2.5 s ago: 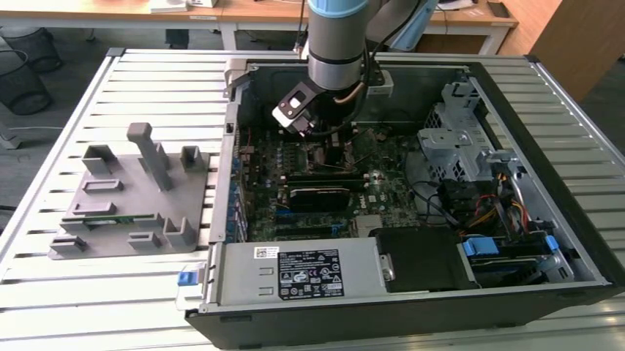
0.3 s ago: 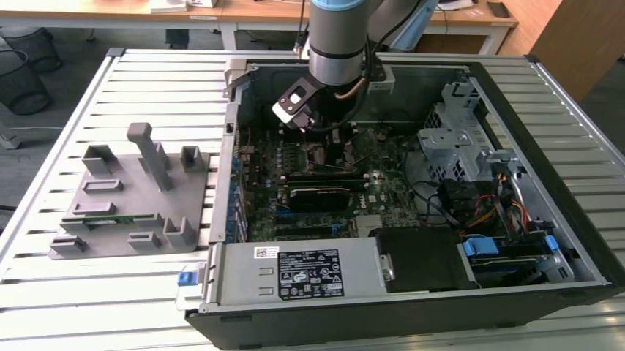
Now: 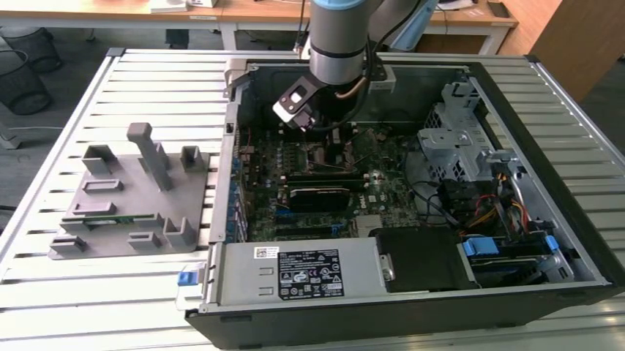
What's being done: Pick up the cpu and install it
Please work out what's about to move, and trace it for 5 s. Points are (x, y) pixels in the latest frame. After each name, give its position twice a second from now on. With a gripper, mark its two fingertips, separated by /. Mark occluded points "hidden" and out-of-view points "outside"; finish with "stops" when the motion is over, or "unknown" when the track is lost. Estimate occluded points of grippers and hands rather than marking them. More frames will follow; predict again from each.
gripper: (329, 165)/(327, 150) (328, 161)/(327, 154) (328, 157)/(328, 157) (328, 157)/(328, 157) (328, 157)/(328, 157) (328, 156)/(328, 156) (328, 155)/(328, 155) (328, 154)/(328, 153) (329, 152)/(328, 152) (329, 150)/(329, 150) (329, 147)/(329, 146)

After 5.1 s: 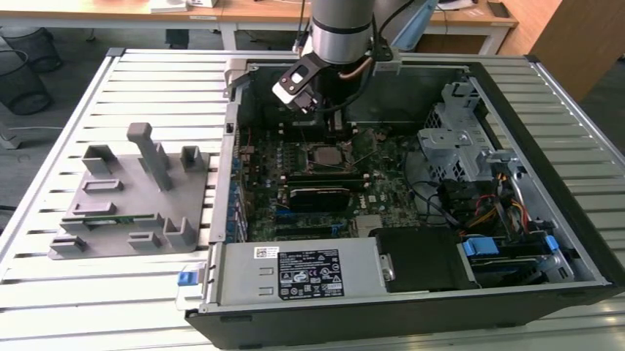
gripper: (329, 146)/(329, 146) (330, 144)/(330, 144) (330, 147)/(330, 147) (330, 146)/(330, 146) (331, 142)/(331, 142) (335, 142)/(335, 142) (340, 142)/(340, 141) (345, 142)/(345, 141) (346, 138)/(346, 137) (351, 137)/(351, 137) (355, 137)/(355, 137)

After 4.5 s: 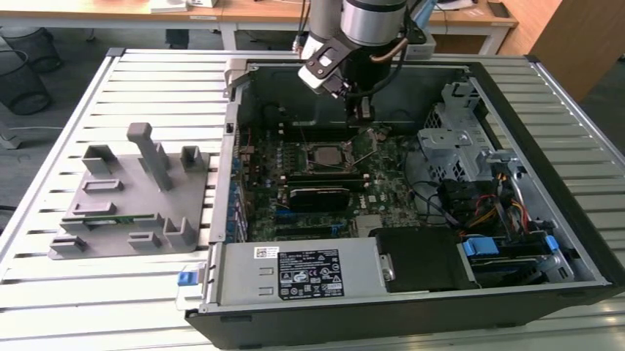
gripper: (351, 137)/(351, 137) (355, 137)/(355, 137) (359, 137)/(359, 137) (364, 137)/(364, 136) (369, 137)/(369, 136) (373, 136)/(373, 136) (377, 136)/(377, 136) (381, 136)/(381, 136) stops

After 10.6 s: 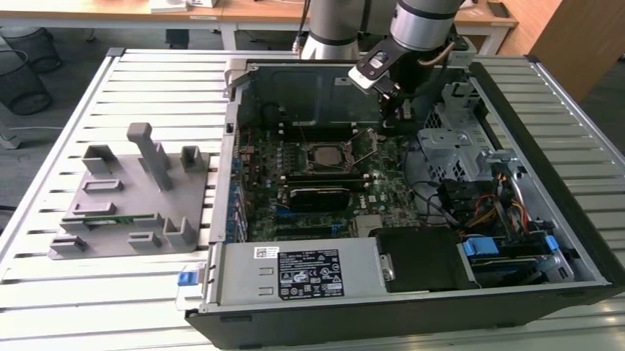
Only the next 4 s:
metal CPU socket load plate: (362, 145) (362, 145) (362, 145) (362, 145) (360, 143) (358, 141) (353, 139) (349, 138) (347, 138)
gripper: (382, 137)/(382, 136) (385, 137)/(385, 137) (385, 140)/(385, 140) (384, 143)/(384, 143) (376, 142)/(376, 142) (371, 141)/(371, 141) (366, 140)/(366, 140) (360, 140)/(360, 140) (357, 140)/(357, 140)

